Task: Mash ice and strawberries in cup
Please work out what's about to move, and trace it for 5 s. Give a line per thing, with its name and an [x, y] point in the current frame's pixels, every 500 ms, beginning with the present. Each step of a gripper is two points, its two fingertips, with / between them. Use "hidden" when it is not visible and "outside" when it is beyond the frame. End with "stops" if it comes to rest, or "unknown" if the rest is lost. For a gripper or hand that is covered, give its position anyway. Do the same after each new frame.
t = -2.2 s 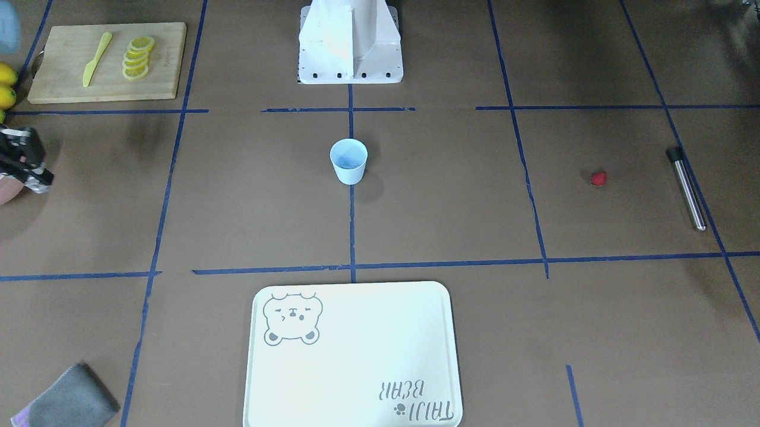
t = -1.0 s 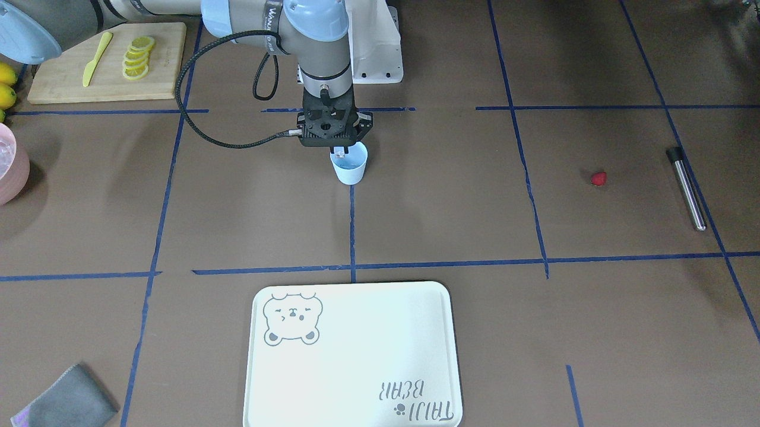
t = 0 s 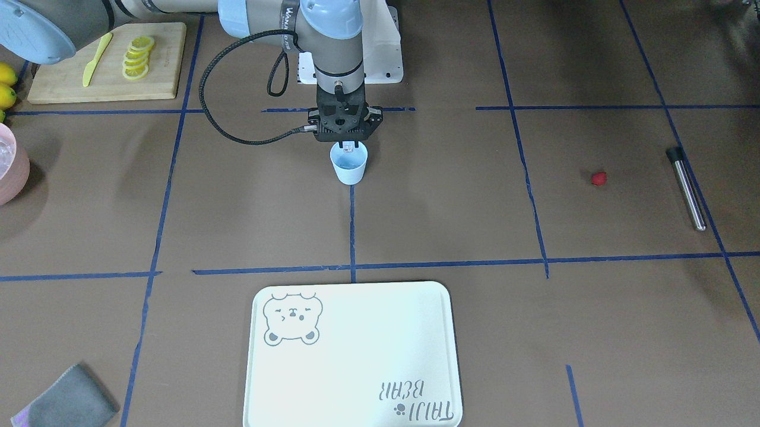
ice cube: [348, 146] [348, 157] stops
robot's left gripper: outside outside outside outside/[750, 141] [699, 162]/[659, 160] [634, 169]/[597, 170] [621, 176]/[585, 178] [622, 180]/[586, 183] [619, 181]/[585, 184] [615, 182]/[584, 185] [611, 184]/[584, 186]
robot's right gripper: [356, 146]/[344, 147] [369, 143]/[331, 144] [374, 139]/[332, 141] [348, 134]/[301, 134] [230, 141]/[175, 145] [87, 138]/[23, 147] [18, 132]/outside stops

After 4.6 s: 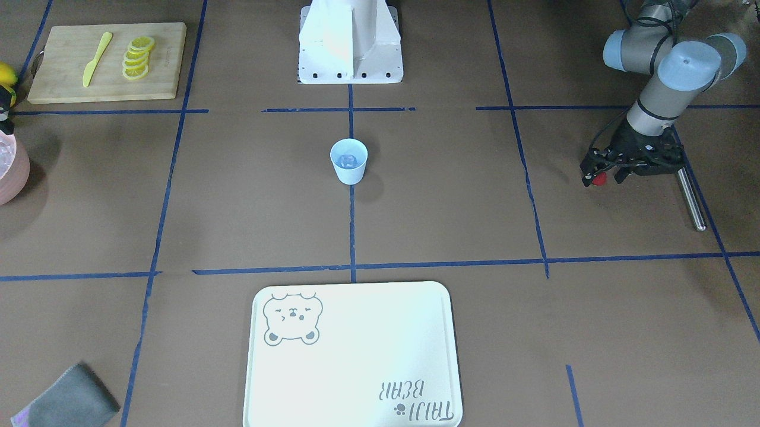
red strawberry: [598, 178] [598, 178] [598, 178] [598, 178] [598, 178] [600, 178] [597, 176] [574, 167] [534, 154] [435, 131] [399, 133]
robot's left gripper: [614, 183]/[584, 185] [611, 184]/[585, 186] [611, 184]/[585, 186] [610, 184]/[585, 186] [608, 183]/[583, 185] [606, 182]/[585, 184] [599, 180]/[587, 181] [577, 166]/[565, 166] [527, 159]/[513, 160] [439, 134]/[425, 135] [393, 126]/[380, 128]
robot's right gripper: [13, 131]/outside [13, 131]/outside [13, 131]/outside [13, 131]/outside [13, 131]/outside [13, 131]/outside [12, 131]/outside outside outside outside outside

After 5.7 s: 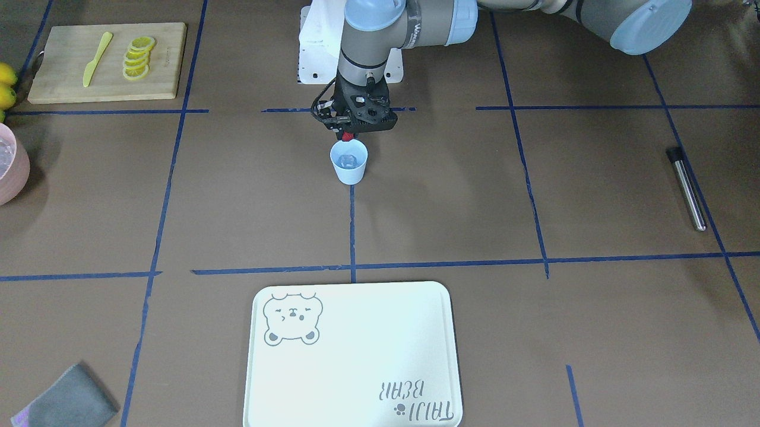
red strawberry: [347, 136] [348, 142] [349, 150] [349, 163] stops
robot's left gripper: [350, 137]/[337, 139] [351, 147]/[338, 148] [354, 149]/[340, 151] [369, 148]/[329, 151] [405, 157]/[362, 160] [508, 170]/[464, 168] [616, 163]/[572, 157] [689, 168]/[646, 168] [704, 188]/[663, 188] [709, 192]/[671, 191] [717, 195]/[678, 196]

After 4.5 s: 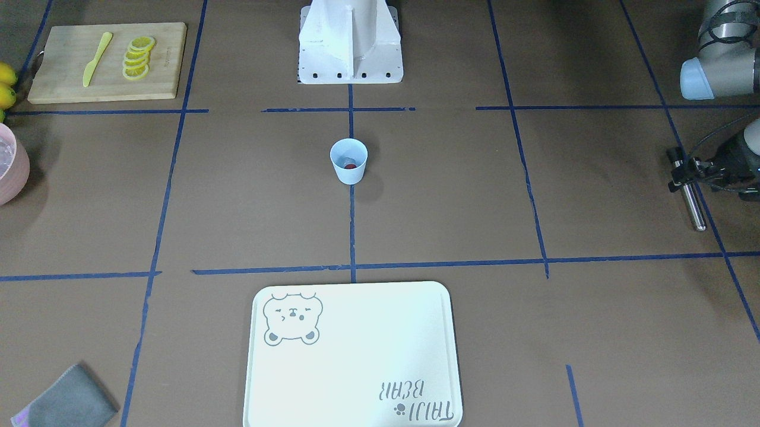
robot's left gripper: [709, 191]/[670, 191] [716, 195]/[678, 195] [720, 199]/[681, 201] [720, 207]/[682, 208] [719, 209]/[681, 210] [717, 211]/[681, 211] [715, 213]/[681, 214] [708, 215]/[683, 215] [707, 215]/[684, 216] [699, 216]/[688, 216] [695, 221]/[684, 220]

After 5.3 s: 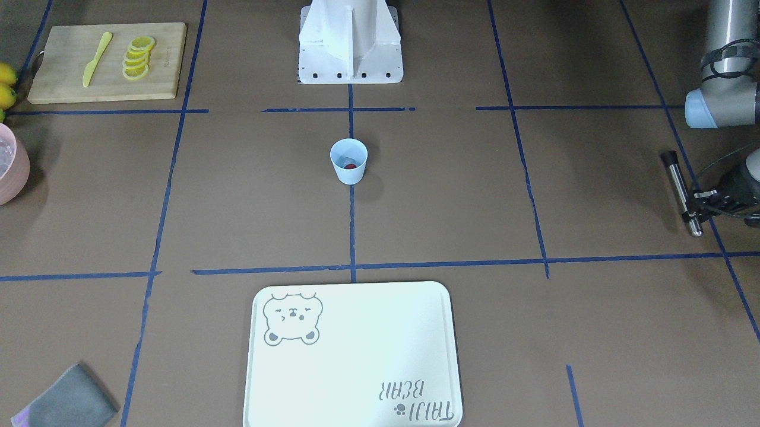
steel muddler with black tip: [683, 193] [675, 193] [663, 187] [633, 167] [559, 132] [486, 98] [444, 89] [415, 90] [386, 91] [373, 104] [362, 118]
robot's left gripper: [701, 222]/[689, 221] [701, 225]/[688, 221] [688, 220]/[673, 215] [659, 175]/[641, 167] [537, 119]/[520, 107] [486, 85]/[469, 70] [469, 86]/[450, 74] [429, 69]/[412, 60] [395, 79]/[378, 71] [370, 91]/[354, 82] [356, 114]/[342, 105]

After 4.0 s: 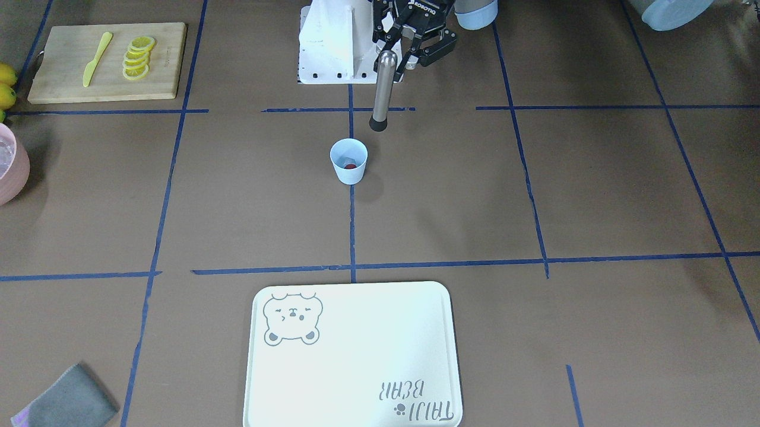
steel muddler with black tip: [384, 91] [373, 105] [361, 119] [352, 130] [351, 128] [350, 126] [351, 129] [353, 134] stops
robot's left gripper: [392, 80]/[375, 72] [368, 94]/[352, 85] [356, 115]/[342, 107] [359, 123]/[345, 114] [352, 118]/[339, 109] [353, 119]/[340, 110] [355, 123]/[342, 114] [357, 130]/[344, 122] [358, 135]/[345, 128] [357, 138]/[345, 131] [358, 141]/[345, 134]

